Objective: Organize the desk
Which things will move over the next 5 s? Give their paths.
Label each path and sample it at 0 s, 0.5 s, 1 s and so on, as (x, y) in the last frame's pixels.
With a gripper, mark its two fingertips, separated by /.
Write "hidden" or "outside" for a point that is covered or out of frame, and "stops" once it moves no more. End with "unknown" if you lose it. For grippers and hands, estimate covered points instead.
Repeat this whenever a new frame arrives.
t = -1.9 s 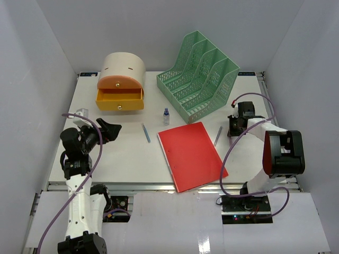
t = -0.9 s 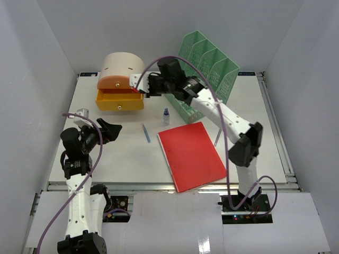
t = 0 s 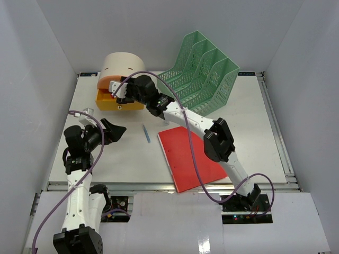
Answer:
blue pen: (146, 133) (146, 133) (146, 133) (146, 133) (142, 130) (131, 122) (126, 114) (128, 102) (129, 93) hidden hidden
purple pen: hidden (218, 136) (218, 136) (218, 136) (218, 136) (218, 136) (218, 136) (218, 136) (218, 136) (220, 135) (225, 136)
robot's left gripper: (113, 130)/(125, 128) (144, 150)/(155, 147) (141, 135)/(153, 130) (142, 134)/(150, 131) (144, 135)/(146, 134) (138, 138)/(140, 138) (118, 102)/(119, 100) (119, 97)/(120, 88) (117, 93)/(121, 81) (129, 137)/(136, 136) (135, 150)/(140, 147)
robot's right gripper: (121, 92)/(124, 79) (194, 117)/(198, 97) (211, 145)/(217, 132) (213, 143)/(220, 128) (215, 143)/(222, 129) (215, 143)/(223, 128) (216, 142)/(224, 128) (217, 141)/(225, 128) (222, 135)/(234, 132) (215, 134)/(225, 134) (225, 132)/(226, 132)

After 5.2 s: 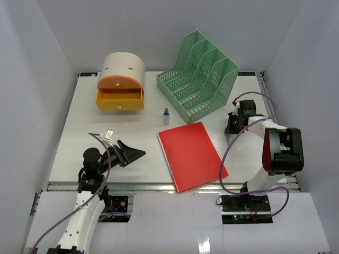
purple pen: (228, 136) (212, 139) (216, 140) (216, 140) (216, 141) (214, 142) (195, 137) (134, 103) (123, 93) (113, 91) (112, 94)
robot's left gripper: (141, 154)/(145, 152) (183, 160)/(190, 162) (208, 145)/(215, 149) (217, 144)/(221, 148) (219, 146)/(221, 148) (221, 146)/(221, 147) (201, 146)/(202, 147) (134, 99)/(135, 98) (122, 87)/(122, 86) (117, 92)/(117, 88) (116, 90)/(116, 86)
robot's right gripper: (226, 132)/(227, 132) (208, 133)/(208, 132) (212, 135)/(212, 134) (212, 135)/(212, 135) (212, 136)/(212, 135) (212, 136)/(212, 136) (212, 139)/(213, 131) (216, 136)/(219, 128) (217, 135)/(220, 127) stops

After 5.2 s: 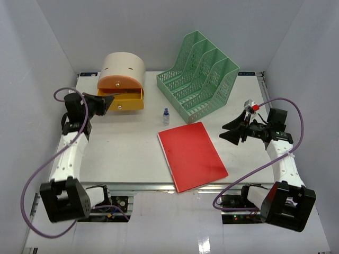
yellow drawer: (120, 100) (120, 100) (121, 98) (122, 94) stops
robot's left gripper: (113, 97)/(113, 97) (120, 122)/(120, 122) (121, 108)/(121, 106) (120, 104)/(122, 97) (124, 109)/(126, 104) (125, 106)/(126, 101) (124, 107)/(125, 101) (124, 104)/(125, 101) (125, 111)/(125, 109) (125, 121)/(126, 115) (123, 109)/(124, 102)

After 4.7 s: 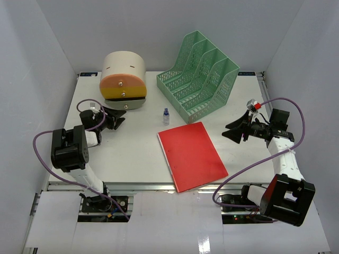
robot's left gripper: (124, 118)/(125, 111) (124, 110)/(125, 103) (128, 109)/(129, 104) (127, 107)/(127, 104) (127, 112)/(128, 109) (128, 122)/(130, 113) (118, 113)/(125, 107) (110, 124)/(121, 119) (115, 132)/(126, 130) (115, 134)/(126, 132) (110, 134)/(122, 131)
robot's right gripper: (222, 133)/(225, 126) (222, 133)/(225, 126) (222, 133)/(225, 126) (222, 133)/(225, 126) (222, 133)/(225, 126) (222, 134)/(225, 126) (196, 158)/(193, 140) (168, 126)/(175, 112) (162, 123)/(169, 112) (163, 123)/(165, 118) (140, 107)/(140, 100)

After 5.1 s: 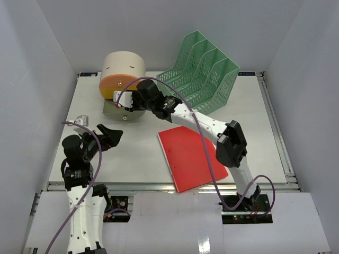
yellow drawer: (123, 93) (123, 93) (123, 93) (123, 93) (123, 93) (129, 89) (129, 88) (129, 88) (129, 88) stops
grey-green drawer: (124, 109) (124, 109) (124, 110) (124, 110) (126, 109) (131, 101) (131, 100) (131, 100) (131, 100) (132, 97) (132, 97)
cream rounded drawer cabinet: (123, 78) (123, 78) (123, 78) (123, 78) (124, 78) (127, 76) (127, 75) stops
robot's left gripper: (109, 135)/(121, 131) (106, 135)/(119, 130) (109, 135)/(121, 130) (127, 143)/(127, 143) (127, 123)/(127, 122) (125, 107)/(129, 98) (125, 105)/(129, 96) (124, 100)/(124, 99) (131, 111)/(131, 111) (134, 109)/(137, 101) (130, 113)/(132, 104)
robot's right gripper: (134, 102)/(135, 95) (136, 110)/(136, 102) (135, 107)/(137, 91) (187, 131)/(187, 129) (202, 129)/(202, 127) (203, 128)/(203, 125) (204, 127)/(205, 124) (205, 126)/(206, 123) (205, 126)/(206, 123) (206, 125)/(207, 122) (208, 124)/(209, 121)

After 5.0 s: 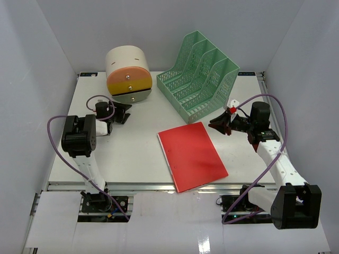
robot's left gripper: (130, 113)/(131, 105) (130, 106)/(130, 99) (131, 106)/(132, 96) (128, 108)/(129, 95) (127, 114)/(128, 101) (120, 117)/(127, 108) (148, 152)/(159, 146) (155, 159)/(167, 153) (168, 157)/(173, 152) (169, 158)/(169, 158) (169, 159)/(169, 159)
robot's right gripper: (208, 124)/(209, 121) (209, 124)/(210, 121) (210, 124)/(211, 121) (211, 123)/(212, 120) (210, 127)/(213, 121) (211, 136)/(215, 127) (221, 135)/(233, 130) (226, 135)/(238, 131) (220, 140)/(229, 136) (206, 155)/(209, 143) (200, 181)/(194, 162)

